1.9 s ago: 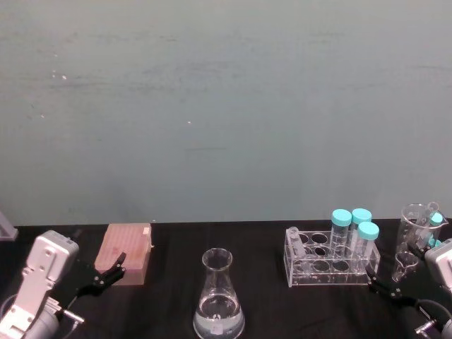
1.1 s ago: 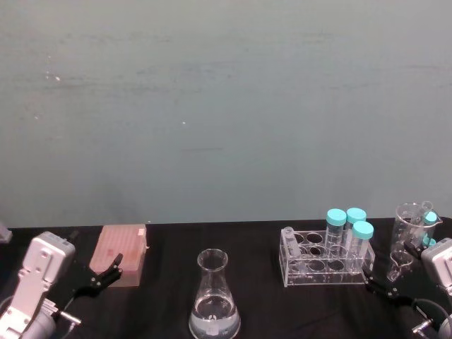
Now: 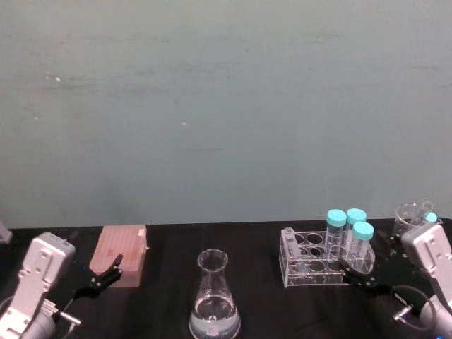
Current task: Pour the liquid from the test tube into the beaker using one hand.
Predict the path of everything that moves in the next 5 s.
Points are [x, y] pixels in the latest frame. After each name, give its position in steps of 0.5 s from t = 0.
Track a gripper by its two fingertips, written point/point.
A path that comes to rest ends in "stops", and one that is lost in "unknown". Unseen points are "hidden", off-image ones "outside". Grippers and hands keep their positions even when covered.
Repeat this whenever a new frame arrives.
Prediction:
right gripper: [339, 261]/[379, 233] [318, 253]/[352, 225] [303, 251]/[333, 221] [293, 255]/[321, 225] [287, 256]/[314, 226] [281, 256]/[307, 225] [278, 257]/[305, 226] [279, 257]/[306, 225] [282, 253]/[304, 228] [286, 247]/[302, 230] [290, 241]/[301, 233]

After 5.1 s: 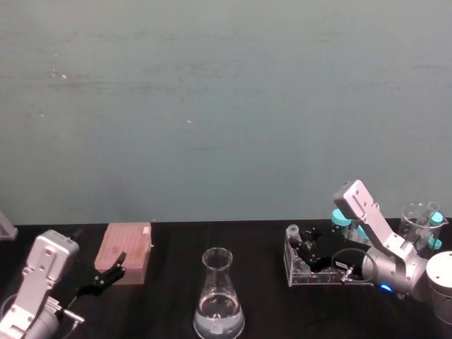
clear plastic test tube: [299, 249] [302, 241] [304, 230] [308, 216] [308, 206] [292, 212] [277, 216] [265, 216] [260, 220] [254, 224] [251, 228]
right gripper: [290, 240]/[300, 234] [292, 233]/[302, 225] [293, 222]/[304, 213] [294, 207]/[305, 198] [292, 196]/[301, 186] [274, 203]/[283, 192] [258, 209]/[266, 196] [246, 213]/[252, 200] [242, 220]/[246, 207] [239, 226]/[240, 213] [236, 234]/[237, 221]

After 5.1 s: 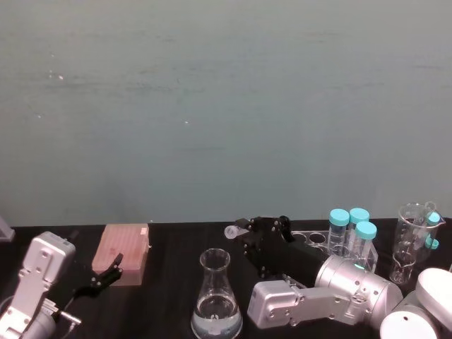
clear plastic test tube: [251, 228] [247, 227] [246, 228] [246, 228] [244, 228] [241, 228] [241, 227] [242, 226] [242, 224] [245, 223] [260, 225]
right gripper: [236, 236]/[237, 222] [234, 239]/[234, 226] [234, 241]/[233, 229] [235, 241]/[233, 229] [233, 242]/[231, 230] [232, 242]/[229, 230] [231, 242]/[228, 230] [232, 241]/[229, 229] [232, 239]/[229, 228] [235, 237]/[232, 225] [246, 231]/[245, 219]

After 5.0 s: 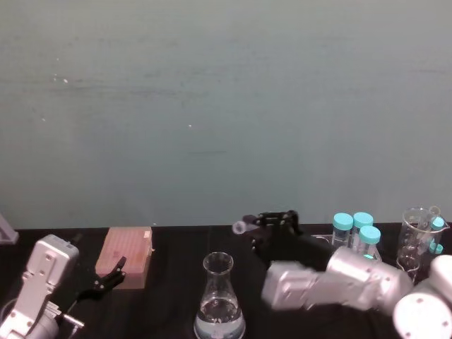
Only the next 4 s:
clear plastic test tube: [260, 225] [283, 218] [307, 210] [311, 211] [303, 220] [298, 225] [296, 231] [297, 238] [297, 246]
right gripper: [246, 231]/[245, 219] [272, 217]/[276, 206] [298, 202]/[307, 194] [303, 201]/[314, 193] [295, 208]/[306, 201] [290, 213]/[302, 206] [288, 217]/[300, 208] [286, 221]/[299, 210] [285, 226]/[298, 212]

